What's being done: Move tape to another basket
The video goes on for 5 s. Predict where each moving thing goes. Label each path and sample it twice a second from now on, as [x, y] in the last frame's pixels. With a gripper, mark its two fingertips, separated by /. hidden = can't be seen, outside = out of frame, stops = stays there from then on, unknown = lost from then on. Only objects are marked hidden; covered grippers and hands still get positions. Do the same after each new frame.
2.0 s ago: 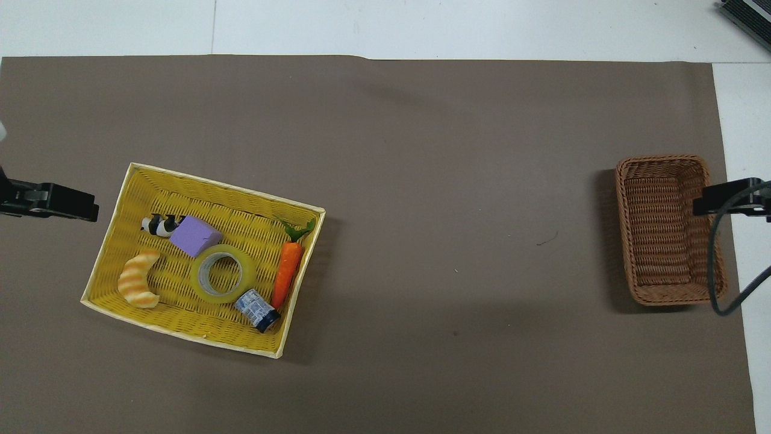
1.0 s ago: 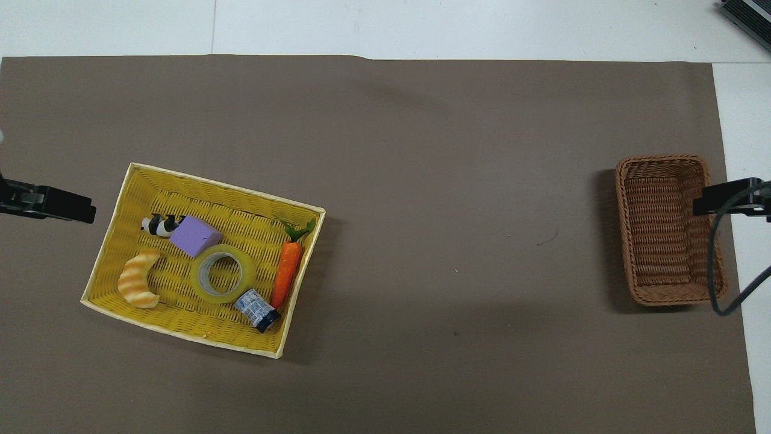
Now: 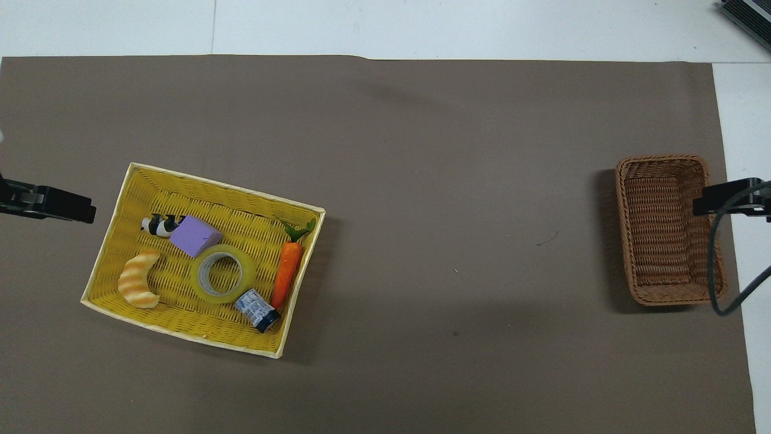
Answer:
yellow tape roll: [223, 274] [223, 274] [223, 274] [223, 274] [223, 274] [223, 274] [220, 267] [217, 251] [218, 232] [315, 227] [376, 225]
robot's left gripper: [86, 214]/[15, 206] [86, 215]/[16, 208] [90, 224]/[20, 216] [125, 236]/[64, 229] [161, 265]/[107, 260] [214, 266]/[168, 276] [212, 276]/[194, 282] [192, 257]/[181, 261] [193, 240]/[180, 244] [294, 235]/[283, 238] [361, 228]/[350, 230]
robot's right gripper: [762, 212]/[695, 206] [762, 212]/[695, 206] [762, 212]/[695, 206] [762, 212]/[695, 206] [762, 212]/[695, 206] [762, 212]/[695, 206] [762, 212]/[695, 206] [744, 196]/[677, 192] [653, 171]/[597, 169] [532, 182]/[478, 182] [476, 187]/[429, 186]

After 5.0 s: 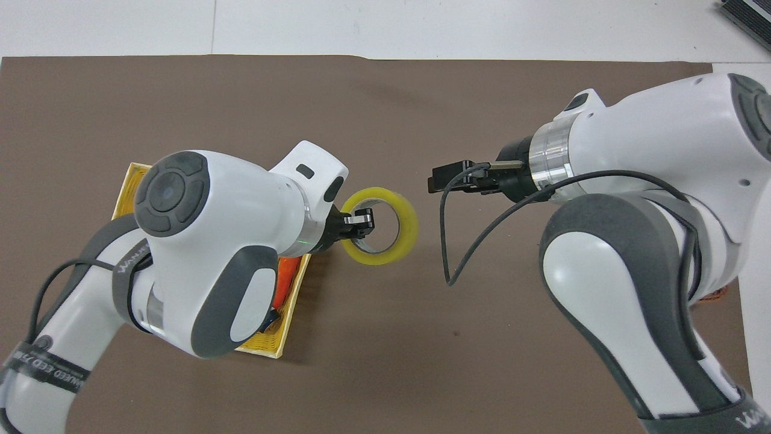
yellow tape roll: [378, 225] [394, 216] [418, 200] [428, 193] [430, 192] [432, 191] [464, 173] [575, 165] [653, 188] [667, 209] [671, 220]
robot's left gripper: [364, 227]/[353, 230] [392, 210]/[381, 214] [408, 204]/[398, 208] [414, 198]/[404, 203] [422, 175]/[387, 196] [411, 169]/[367, 198] [301, 176]/[249, 189] [166, 175]/[104, 170] [45, 177]/outside [56, 190]/outside [68, 180]/outside
robot's right gripper: [474, 188]/[428, 186] [464, 194]/[423, 202] [466, 180]/[427, 188] [451, 184]/[427, 189] [440, 187]/[438, 187] [438, 188]/[438, 188] [471, 171]/[471, 171] [587, 168]/[587, 168] [651, 196]/[651, 196] [663, 219]/[663, 219] [663, 223]/[663, 223]

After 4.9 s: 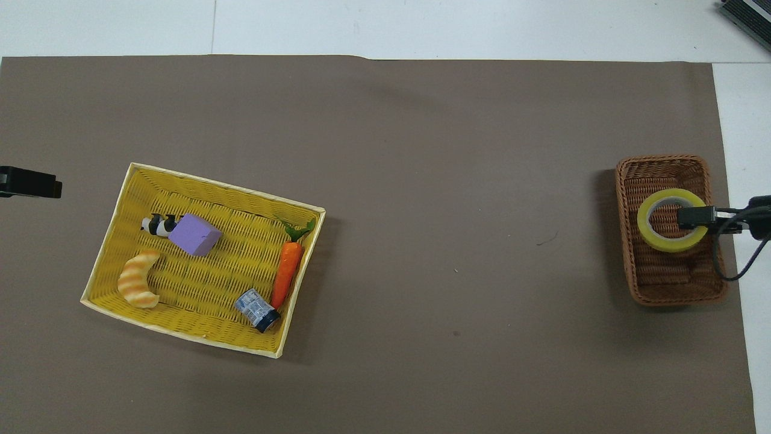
robot's left gripper: [62, 180]/outside [77, 184]/[7, 182] [95, 198]/[26, 195] [90, 197]/[20, 195] stops
robot's right gripper: [663, 224]/[663, 224] [656, 227]/[656, 227] [669, 225]/[653, 221] [696, 194]/[672, 190] [708, 169]/[668, 168] [692, 170]/[642, 166] [646, 192]/[592, 179] [756, 194]/[688, 176] outside/[712, 200] [770, 212]/[700, 200] outside/[706, 202]

